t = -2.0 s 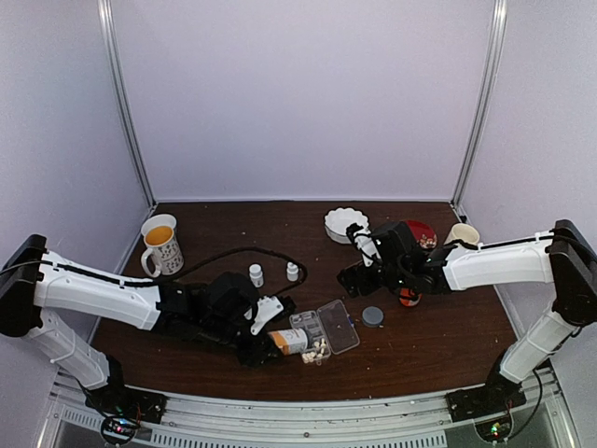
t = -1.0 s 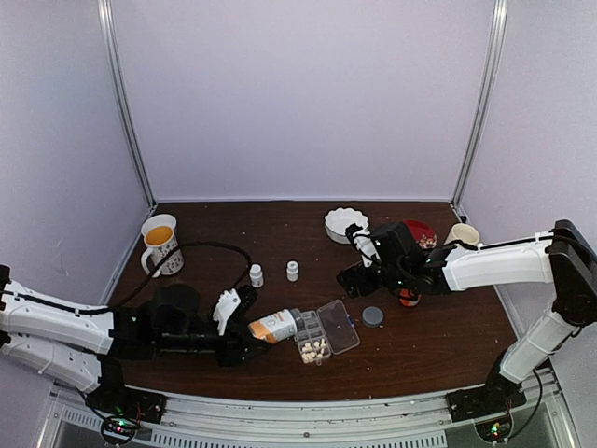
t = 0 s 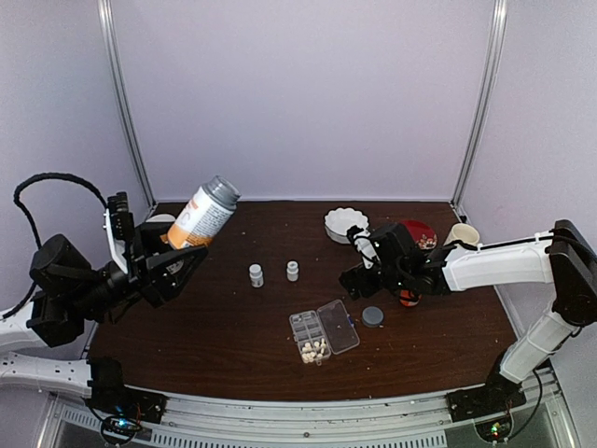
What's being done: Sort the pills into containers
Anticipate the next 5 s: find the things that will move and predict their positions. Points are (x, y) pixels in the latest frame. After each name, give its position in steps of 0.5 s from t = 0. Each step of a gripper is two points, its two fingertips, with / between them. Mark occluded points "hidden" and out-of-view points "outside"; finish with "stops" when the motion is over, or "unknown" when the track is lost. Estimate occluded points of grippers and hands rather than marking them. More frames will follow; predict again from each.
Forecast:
pill bottle with orange and white label: (202, 215) (199, 214) (195, 213) (193, 216) (192, 217) (197, 220) (222, 236) (258, 259) (280, 271) stops
grey bottle cap: (372, 316) (372, 316) (372, 316) (372, 316) (372, 316) (371, 314) (368, 295) (352, 261) (326, 241) (317, 252) (315, 259)
robot's left gripper: (197, 225)/(205, 247) (195, 227)/(204, 249) (186, 218)/(196, 242) (183, 222)/(194, 247) (181, 222)/(192, 246) (182, 222)/(194, 246) (204, 242)/(216, 263) (255, 275)/(256, 292) (273, 277)/(268, 296) (274, 278)/(268, 297) (275, 283)/(269, 301)
robot's right gripper: (340, 281)/(368, 266) (357, 284)/(382, 273) (367, 313)/(392, 301) (361, 323)/(386, 311) (361, 322)/(384, 310) (362, 319)/(380, 309) (361, 302)/(379, 295) (352, 249)/(365, 243) (324, 242)/(327, 231) (320, 254)/(322, 239) (318, 263)/(321, 246)

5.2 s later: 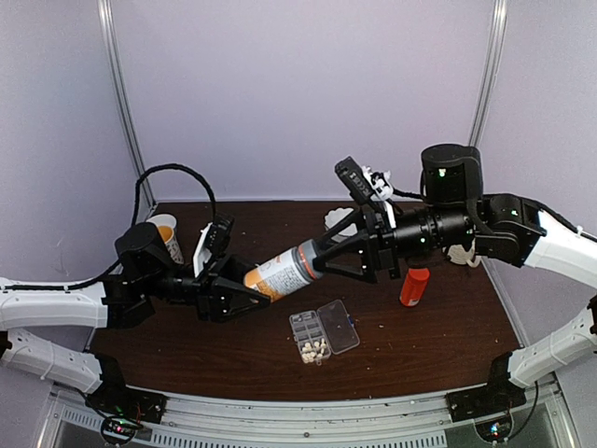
pill bottle with orange and white label: (283, 273) (284, 278) (288, 284) (285, 272) (286, 258) (284, 270) (294, 278) (297, 278) (299, 280) (301, 279) (294, 278)
grey bottle cap: (312, 259) (314, 266) (317, 279) (314, 269) (317, 252) (314, 263) (325, 271) (329, 271) (331, 274) (333, 274) (326, 273)
robot's left gripper: (277, 282)/(270, 299) (276, 282)/(271, 299) (274, 287)/(273, 310) (270, 261)/(272, 292) (258, 230)/(266, 260) (272, 267)/(272, 298) (283, 273)/(281, 303) (288, 278)/(284, 307) (288, 278)/(285, 307) (290, 279)/(287, 307) (283, 271)/(282, 301)
robot's right gripper: (314, 266)/(315, 247) (315, 274)/(318, 254) (316, 287)/(321, 273) (312, 266)/(323, 274) (336, 247)/(358, 237) (351, 277)/(357, 219) (348, 302)/(340, 241) (338, 302)/(330, 251) (337, 296)/(330, 254) (336, 293)/(330, 255) (325, 287)/(326, 257)

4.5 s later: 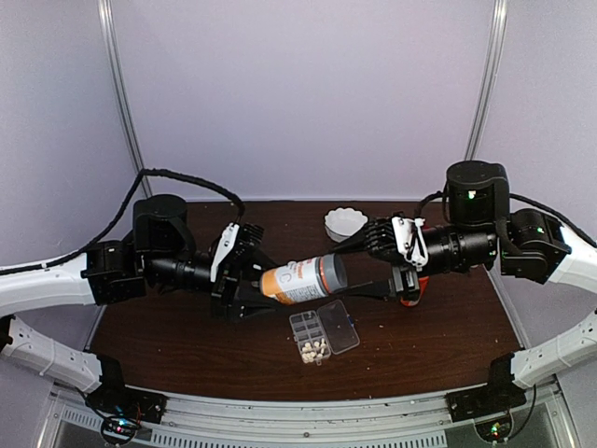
pill bottle with orange and white label: (301, 279) (294, 278) (289, 245) (290, 238) (295, 257) (300, 264) (301, 265) (301, 266) (301, 265) (299, 261) (299, 245)
grey bottle cap: (333, 273) (326, 273) (317, 241) (320, 234) (328, 253) (333, 260) (334, 261) (334, 262) (334, 261) (332, 255) (328, 240)
robot's left gripper: (290, 279)/(287, 307) (282, 270)/(281, 300) (273, 243)/(275, 273) (273, 226)/(277, 258) (283, 248)/(281, 281) (288, 258)/(284, 290) (289, 260)/(286, 291) (289, 261)/(286, 292) (288, 263)/(286, 294) (287, 254)/(287, 285) (283, 241)/(286, 272)
robot's right gripper: (336, 293)/(330, 255) (324, 286)/(326, 258) (314, 258)/(316, 258) (362, 254)/(373, 221) (350, 297)/(349, 224) (340, 290)/(337, 234) (335, 288)/(332, 235) (334, 284)/(332, 243) (333, 285)/(333, 247) (329, 271)/(337, 249) (324, 259)/(337, 248)

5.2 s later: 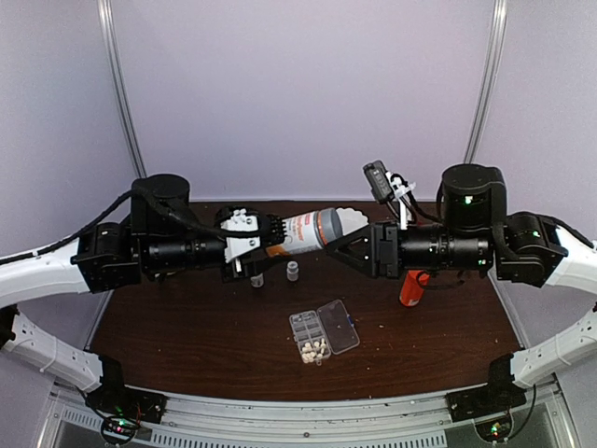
pill bottle with orange and white label: (300, 233) (301, 225) (306, 242) (328, 253) (353, 263) (376, 266) (384, 265) stops
grey bottle cap: (329, 227) (329, 218) (336, 236) hidden hidden hidden hidden (389, 253) stops
robot's left gripper: (282, 223)/(288, 254) (283, 217)/(290, 248) (292, 233)/(296, 266) (293, 236)/(297, 268) (281, 234)/(294, 288) (259, 218)/(286, 260) (254, 225)/(283, 264) (224, 222)/(258, 242) (228, 241)/(256, 252) (242, 254)/(267, 263) (244, 266)/(264, 272)
robot's right gripper: (326, 251)/(336, 248) (333, 243)/(354, 234) (323, 244)/(339, 236) (322, 243)/(336, 236) (351, 243)/(369, 236) (374, 265)/(390, 257) (380, 262)/(400, 251) (381, 232)/(413, 214) (390, 230)/(424, 218) (390, 237)/(419, 226) (393, 238)/(421, 226)

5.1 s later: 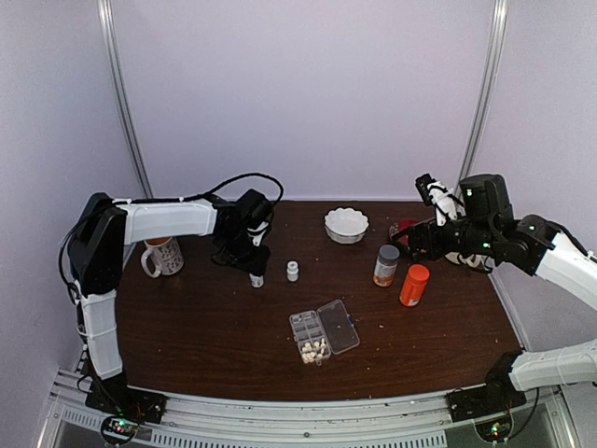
small white pill bottle: (256, 275) (260, 280) (263, 289) (264, 304) (265, 318) stops
robot's left gripper: (246, 267)/(263, 273) (254, 267)/(264, 270) (258, 287)/(267, 291) (256, 299)/(278, 310) (236, 284)/(261, 292) (213, 302)/(229, 305) (209, 307)/(224, 310) (229, 304)/(251, 310) (247, 305)/(271, 314) (255, 309)/(277, 317) (254, 312)/(269, 318)
robot's right gripper: (393, 239)/(421, 228) (392, 240)/(421, 229) (364, 259)/(392, 245) (341, 272)/(370, 254) (315, 294)/(344, 274) (269, 303)/(296, 285) (253, 313)/(278, 297) (291, 291)/(321, 274) (325, 281)/(358, 265) stops

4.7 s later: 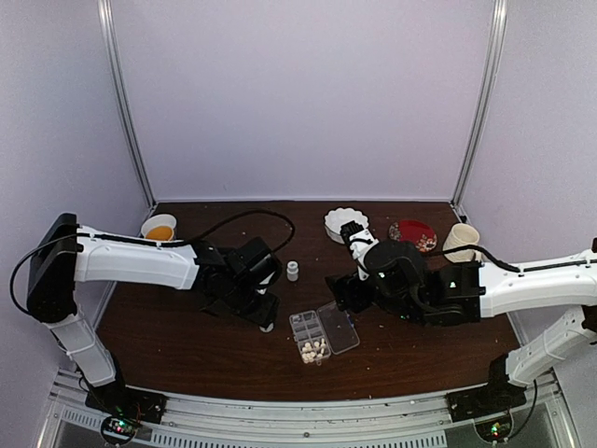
small white pill bottle: (265, 320) (264, 319) (280, 291) (296, 263) (300, 234) (299, 228) (300, 226) (303, 230) (304, 232) (303, 237) (296, 255)
robot's left gripper: (256, 311)/(274, 318) (256, 312)/(267, 316) (261, 295)/(271, 299) (280, 264)/(287, 265) (281, 227)/(283, 228) (278, 222)/(279, 223) (280, 219)/(280, 218) (287, 228)/(289, 224) (285, 231)/(289, 223) (254, 190)/(255, 201) (256, 209)/(246, 270)
robot's right gripper: (327, 279)/(360, 263) (327, 280)/(360, 263) (319, 289)/(350, 272) (330, 250)/(349, 240) (313, 253)/(323, 236) (303, 248)/(308, 234) (305, 244)/(308, 233) (310, 251)/(316, 235) (311, 252)/(318, 233) (313, 264)/(318, 246) (308, 274)/(309, 258)

